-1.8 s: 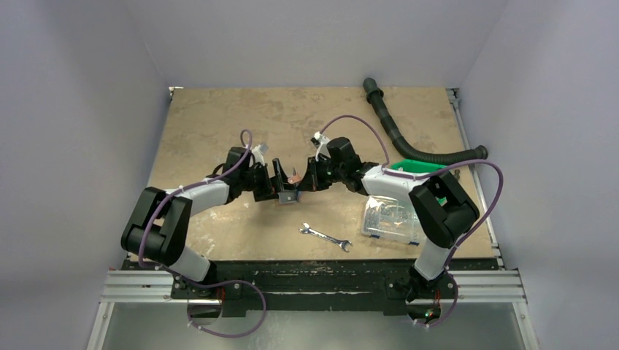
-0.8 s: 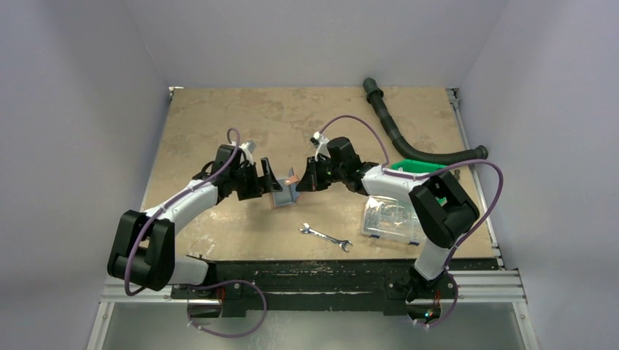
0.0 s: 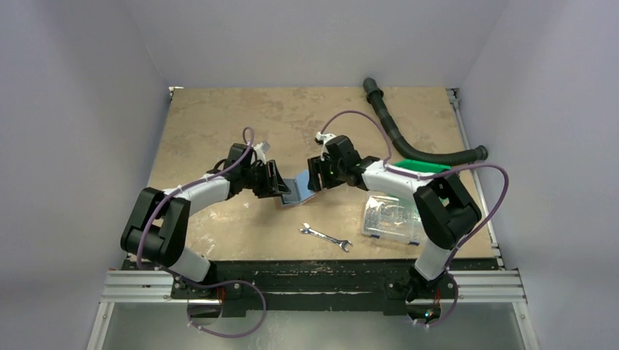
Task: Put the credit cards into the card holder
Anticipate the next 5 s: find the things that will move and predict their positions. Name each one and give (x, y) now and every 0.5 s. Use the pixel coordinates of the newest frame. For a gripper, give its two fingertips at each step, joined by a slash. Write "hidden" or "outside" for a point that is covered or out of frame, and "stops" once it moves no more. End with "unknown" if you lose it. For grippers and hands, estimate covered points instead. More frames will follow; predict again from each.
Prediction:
robot's left gripper: (282, 193)/(290, 190) (287, 168)/(295, 166) (290, 191)/(292, 191) (287, 190)/(289, 189) (290, 192)/(293, 192) (282, 191)/(289, 189) (287, 193)/(294, 191) (278, 189)/(289, 186) (290, 146)/(307, 146) (289, 155)/(306, 158) (289, 156)/(307, 159)
robot's right gripper: (309, 187)/(324, 182) (299, 174)/(309, 169) (302, 188)/(304, 188) (310, 183)/(312, 183) (301, 183)/(304, 183) (311, 186)/(316, 185) (300, 186)/(305, 186) (307, 187)/(315, 185) (355, 155)/(382, 154) (394, 164)/(418, 174) (387, 168)/(408, 178)

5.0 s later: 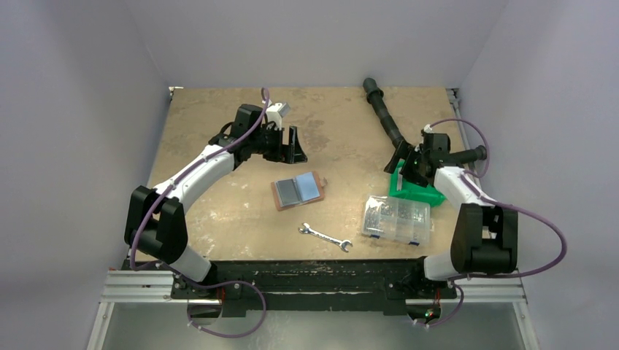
silver card with black stripe: (400, 180) (400, 180) (398, 180) (396, 179) (394, 176) (394, 175) (390, 168) (331, 183) (306, 190) stops
green plastic bin: (417, 183) (417, 183) (416, 184) (414, 183) (411, 180) (407, 180) stops
robot's left gripper: (289, 156)/(307, 159) (289, 156)/(307, 159) (289, 156)/(307, 159) (290, 156)/(307, 159) (290, 156)/(307, 159) (290, 156)/(307, 159) (289, 156)/(306, 159) (288, 187)/(293, 187) (288, 190)/(289, 190) stops
robot's right gripper: (386, 169)/(407, 179) (384, 172)/(403, 181) (386, 171)/(401, 177) (390, 172)/(398, 176) (394, 172)/(397, 173) (396, 173)/(396, 173) (409, 163)/(409, 163) (324, 177)/(324, 177) (308, 189)/(308, 189) stops

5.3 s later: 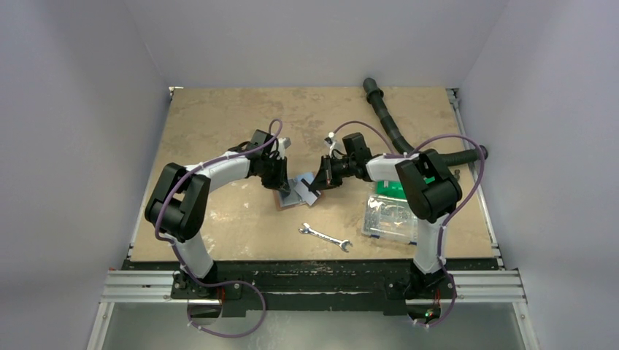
robot's left gripper: (287, 190)/(288, 190) (287, 190)/(288, 190) (287, 190)/(288, 190) (283, 188)/(289, 188) (267, 189)/(270, 188) (272, 194)/(273, 194) stops
robot's right gripper: (309, 189)/(310, 189) (305, 186)/(305, 186) (299, 183)/(299, 183) (299, 184)/(299, 184) (298, 185)/(300, 186) (295, 184)/(298, 184) (293, 186)/(297, 187) (294, 186)/(303, 186) (299, 184)/(305, 185) (304, 182)/(308, 183) (312, 179)/(312, 179)

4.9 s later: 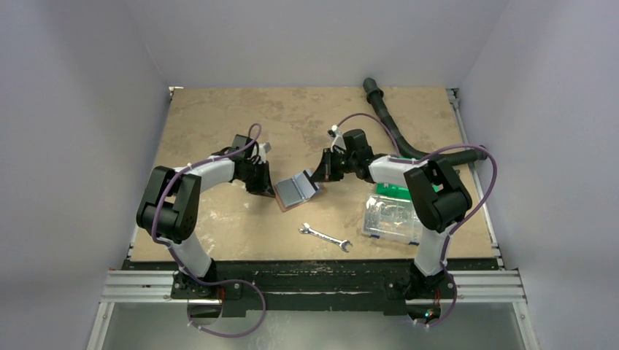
silver card with black stripe: (307, 185) (308, 187) (307, 190) (306, 188) (303, 187) (300, 187) (298, 188) (296, 190) (293, 192) stops
robot's right gripper: (311, 180)/(311, 180) (311, 183)/(311, 183) (310, 186)/(310, 186) (309, 184)/(309, 184) (306, 183)/(306, 183) (303, 183)/(303, 183) (302, 183)/(302, 183) (301, 185)/(301, 185) (297, 189)/(297, 189) (295, 191)/(295, 191) (296, 193)/(299, 195)

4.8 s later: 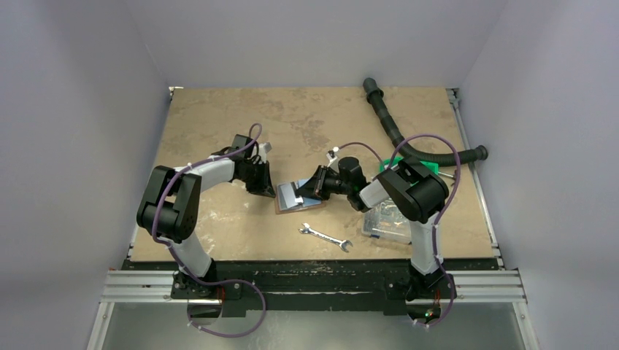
robot's right gripper: (295, 192)/(297, 193) (297, 193)/(300, 195) (300, 193)/(308, 195) (303, 196)/(311, 197) (295, 199)/(302, 201) (300, 199)/(309, 200) (301, 198)/(311, 199) (291, 199)/(300, 200) (300, 198)/(311, 198) (293, 197)/(303, 198) (290, 197)/(299, 197)

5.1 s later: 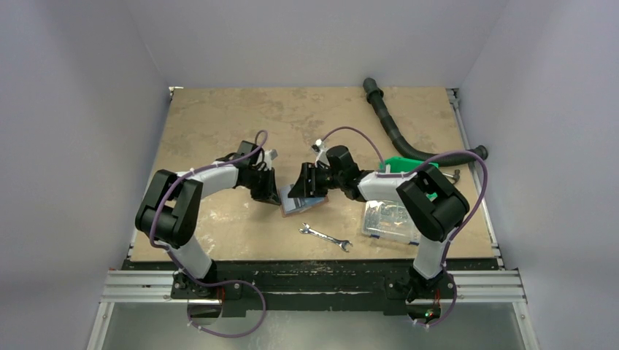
silver printed credit card: (387, 176) (387, 176) (387, 176) (387, 176) (387, 177) (383, 175) (380, 174) (378, 173) (383, 165) (343, 160) (316, 162)
green plastic bin: (404, 180) (404, 180) (404, 180) (404, 180) (405, 181) (402, 181) (398, 179) (393, 176) stops
robot's left gripper: (279, 202)/(280, 202) (264, 193)/(269, 193) (279, 164)/(290, 163) (291, 157)/(304, 157) (290, 158)/(303, 158) (290, 158)/(304, 158) (290, 158)/(304, 158) (291, 158)/(304, 159) (291, 159)/(304, 159) (300, 166)/(311, 164) (305, 155)/(310, 151)
robot's right gripper: (288, 196)/(298, 196) (290, 198)/(302, 198) (322, 177)/(340, 174) (374, 163)/(397, 169) (371, 171)/(391, 178) (371, 170)/(386, 175) (376, 172)/(382, 174) (379, 171)/(380, 171) (387, 170)/(387, 170) (344, 159)/(344, 159) (322, 163)/(322, 163)

